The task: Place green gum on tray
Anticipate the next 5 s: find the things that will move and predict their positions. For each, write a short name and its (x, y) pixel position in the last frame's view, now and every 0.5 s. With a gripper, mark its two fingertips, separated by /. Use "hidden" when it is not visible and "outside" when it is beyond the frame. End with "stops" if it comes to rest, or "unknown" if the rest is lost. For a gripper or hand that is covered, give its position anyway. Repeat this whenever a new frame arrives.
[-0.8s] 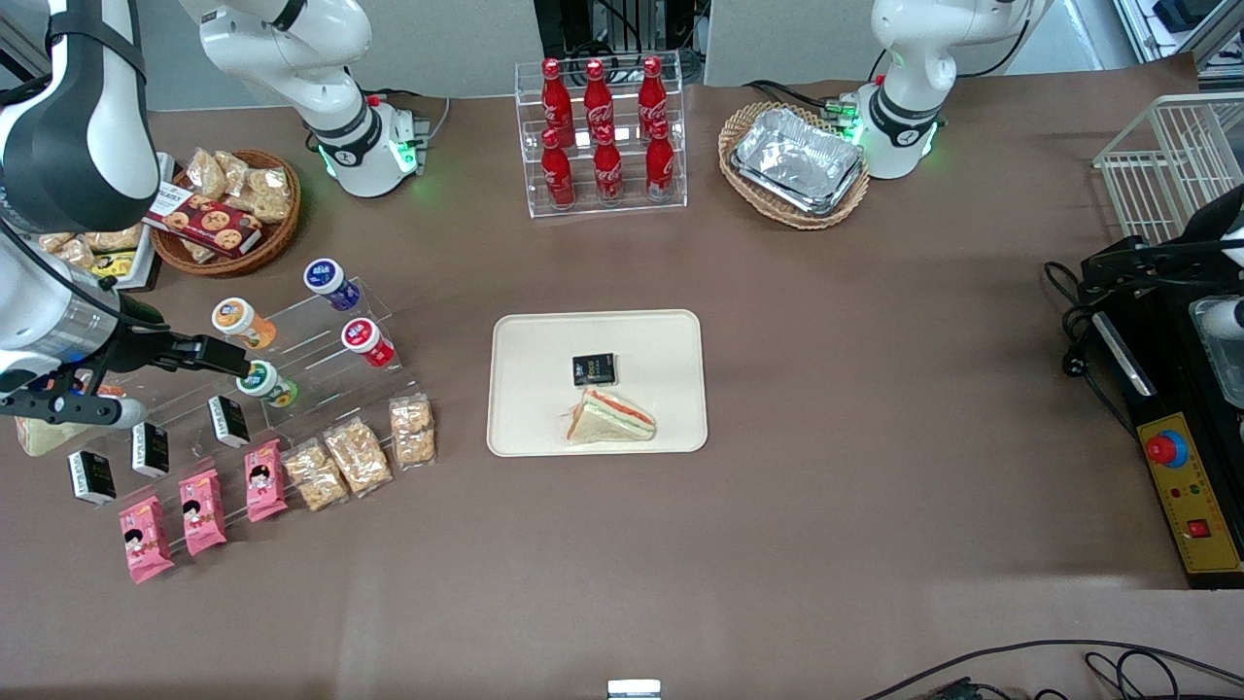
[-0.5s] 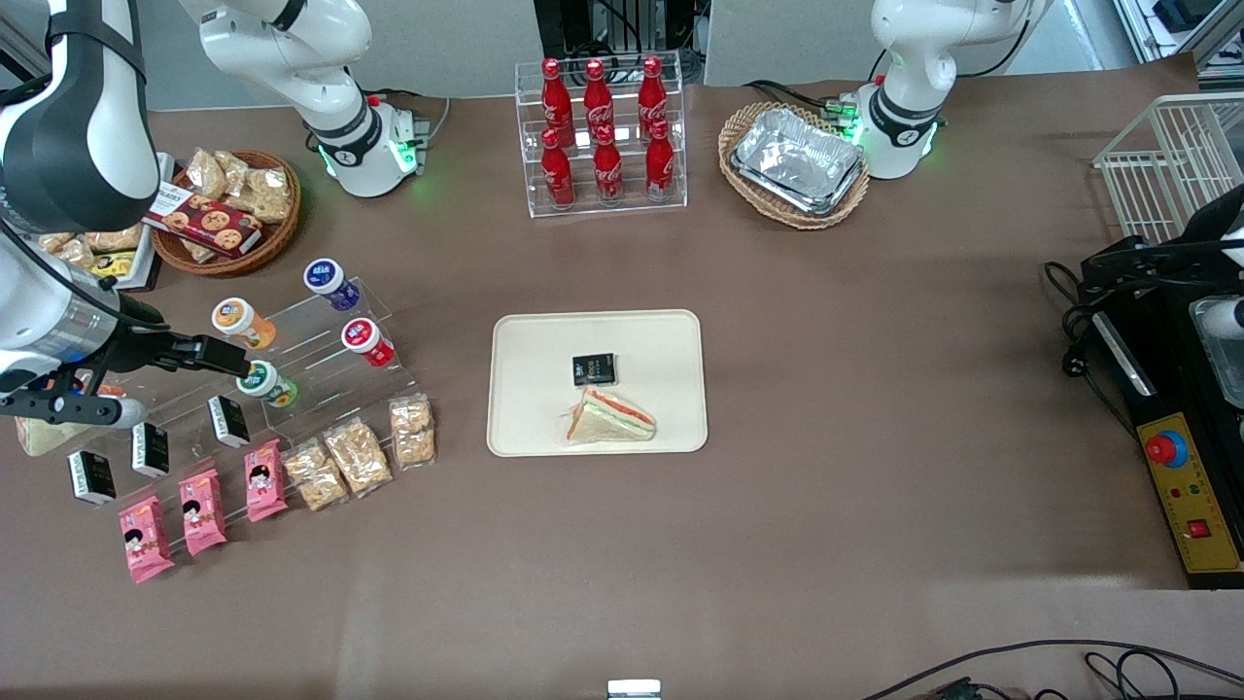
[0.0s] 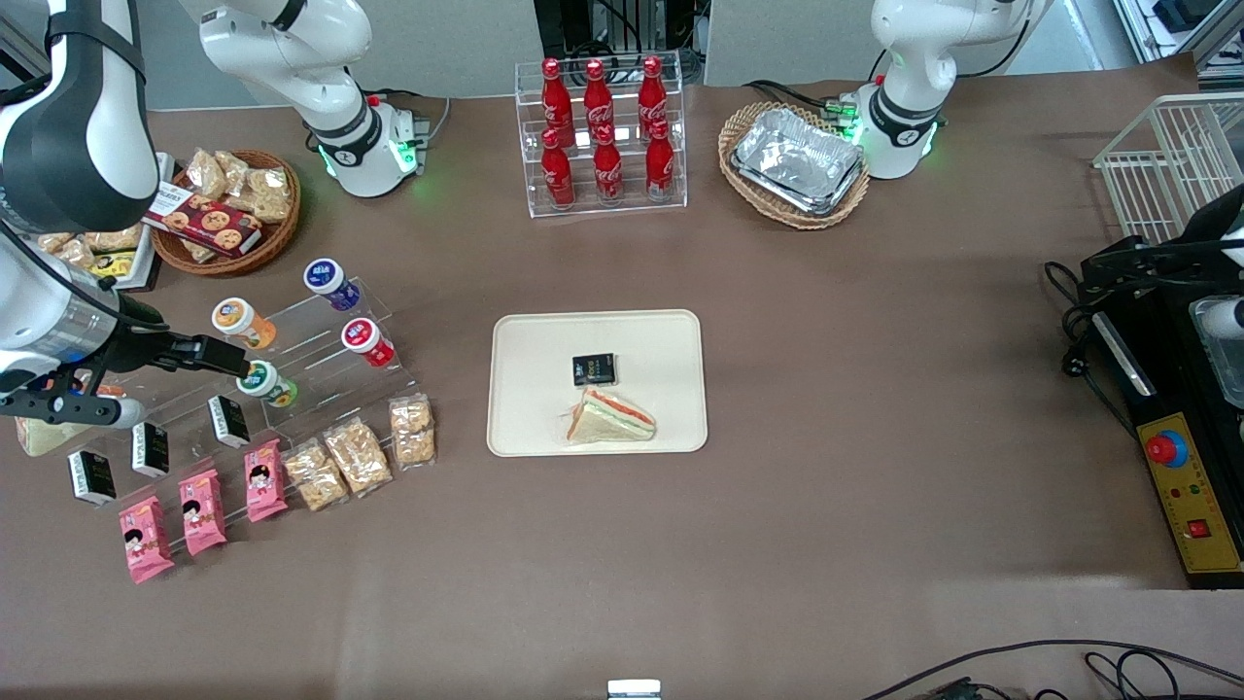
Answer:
green gum bottle: (266, 383) (266, 383) (266, 383) (266, 383) (266, 383) (266, 383) (266, 383) (261, 382) (242, 374) (255, 348) (347, 330)
gripper: (181, 365)/(245, 371) (177, 356)/(241, 361) (170, 341)/(234, 344) (175, 346)/(238, 344) (183, 364)/(241, 354) (207, 375)/(260, 360) (230, 381)/(280, 367) (242, 382)/(273, 372) (217, 373)/(249, 362) (198, 335)/(235, 326) (326, 316)/(364, 313)

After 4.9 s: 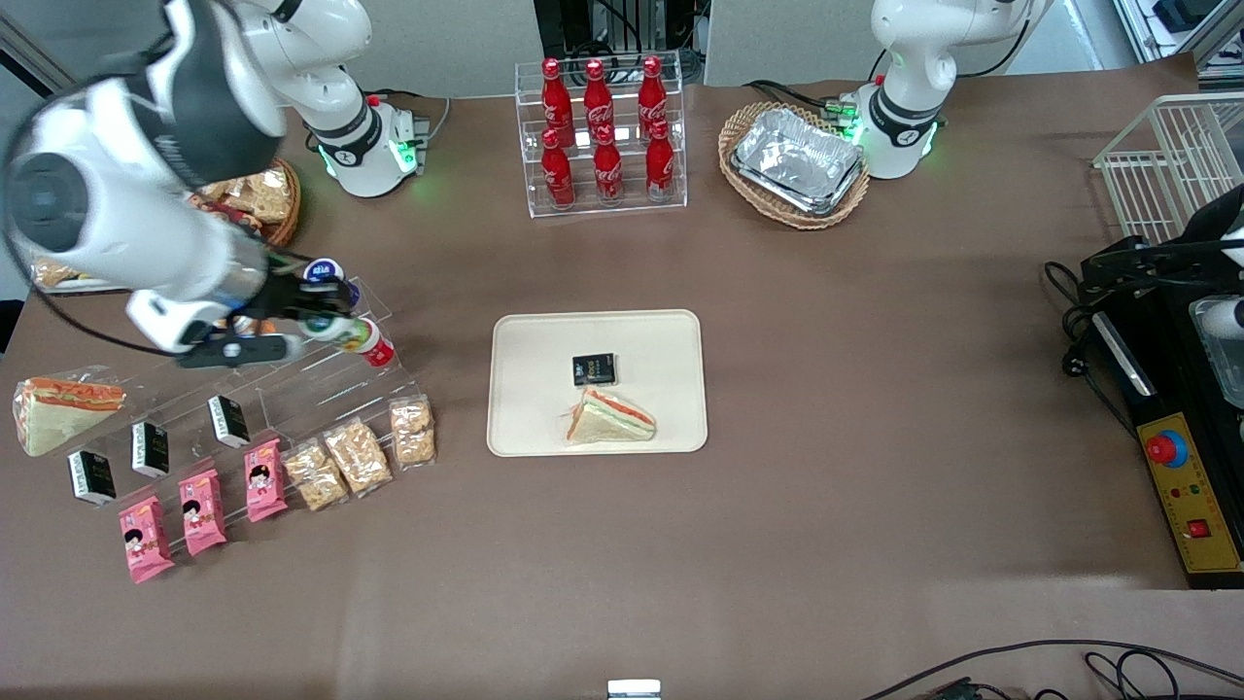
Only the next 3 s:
green gum bottle: (334, 329) (460, 341) (523, 355) stops
gripper: (312, 315)/(351, 311) (448, 323)/(483, 323) (506, 340)/(538, 341) (517, 350)/(547, 351) (510, 350)/(558, 352) (416, 364)/(470, 366) (252, 365)/(311, 360)

